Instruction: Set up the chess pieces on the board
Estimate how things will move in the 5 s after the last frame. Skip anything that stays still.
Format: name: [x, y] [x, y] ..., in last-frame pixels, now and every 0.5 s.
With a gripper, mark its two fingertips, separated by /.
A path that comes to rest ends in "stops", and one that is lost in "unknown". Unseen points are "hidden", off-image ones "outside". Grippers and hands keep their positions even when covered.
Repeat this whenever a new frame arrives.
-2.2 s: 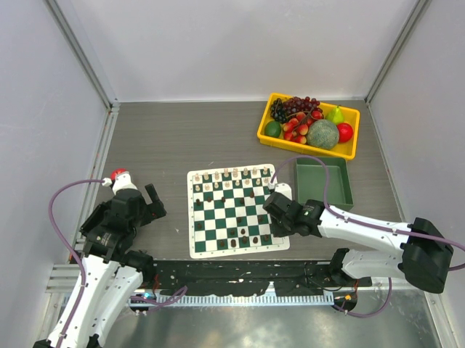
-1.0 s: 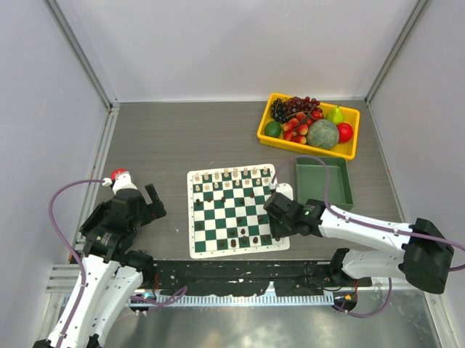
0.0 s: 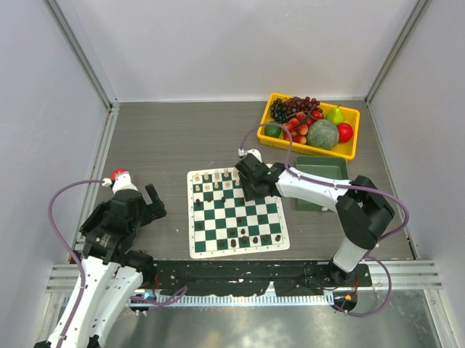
dark chess knight: hidden hidden [251, 194] hidden hidden hidden hidden [209, 245] stops
left gripper: [149, 186]/[164, 212] [149, 186]/[164, 212] [149, 186]/[164, 212] [149, 186]/[164, 212] [145, 186]/[162, 212] [139, 187]/[158, 212] stops
right gripper: [246, 200]/[256, 198] [248, 198]/[257, 195] [250, 196]/[255, 194] [252, 194]/[257, 192] [227, 226]/[231, 223] [208, 248]/[213, 245] [208, 248]/[213, 245] [206, 241]/[213, 237] [201, 221]/[209, 218] [192, 211]/[201, 208] [194, 208]/[201, 204]

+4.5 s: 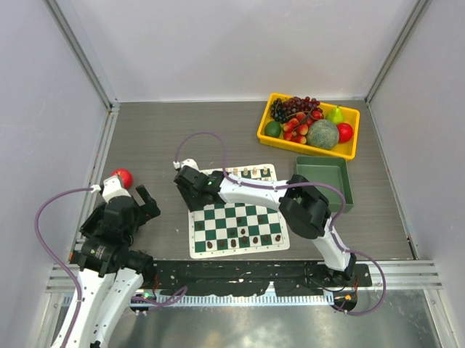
right gripper: [191, 210]/[200, 207] [194, 207]/[201, 204] [196, 207]/[201, 204] [196, 228]/[201, 225] [195, 248]/[200, 245] [197, 251]/[202, 247] [197, 253]/[203, 249] [194, 250]/[201, 245] [191, 237]/[198, 233] [194, 229]/[202, 225] [196, 230]/[203, 225]

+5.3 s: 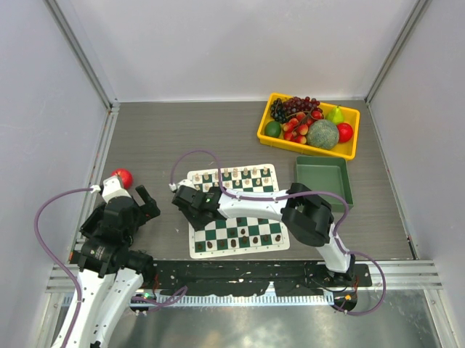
right gripper: [197, 229]/[202, 225] [197, 228]/[201, 225] [198, 236]/[202, 233] [197, 237]/[202, 234] [197, 237]/[202, 234] [197, 238]/[203, 234] [196, 232]/[204, 228] [202, 211]/[210, 208] [205, 202]/[212, 199] [207, 201]/[212, 199] [208, 211]/[212, 209]

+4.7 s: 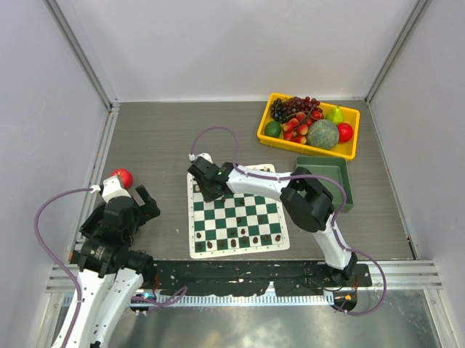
right gripper: [207, 202]/[211, 199] [208, 217]/[213, 214] [206, 227]/[211, 225] [206, 233]/[211, 231] [208, 236]/[212, 233] [207, 228]/[213, 225] [209, 216]/[217, 213] [218, 201]/[225, 198] stops

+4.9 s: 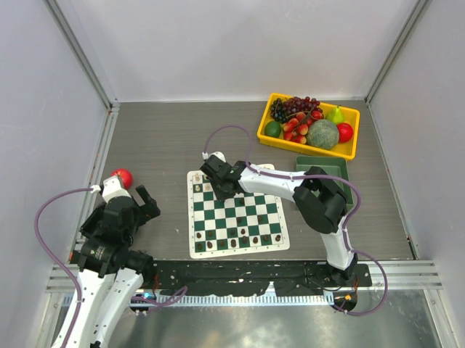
dark chess pawn: [223, 199] hidden hidden hidden [222, 233] stops
right gripper: [220, 201]/[225, 199] [219, 216]/[224, 213] [219, 226]/[223, 224] [219, 231]/[224, 229] [220, 235]/[225, 233] [222, 233]/[229, 230] [233, 224]/[240, 222] [236, 224]/[243, 221] [238, 221]/[243, 219] [245, 218]/[249, 216] [249, 225]/[253, 223]

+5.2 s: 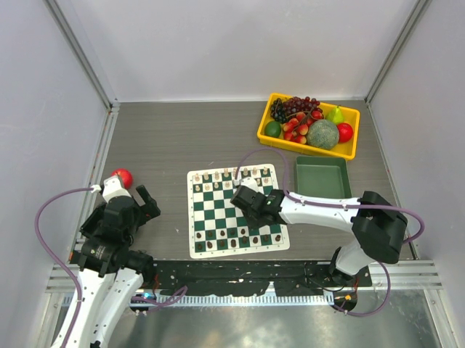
dark chess pawn: hidden hidden hidden hidden hidden [261, 219] [261, 219] hidden hidden [264, 228] [264, 228]
right gripper: [251, 228]/[255, 226] [251, 231]/[256, 229] [249, 232]/[257, 229] [249, 227]/[257, 224] [250, 223]/[258, 221] [254, 221]/[261, 218] [259, 222]/[265, 219] [262, 224]/[267, 223] [262, 228]/[267, 226] [261, 231]/[267, 229] [255, 223]/[262, 221]

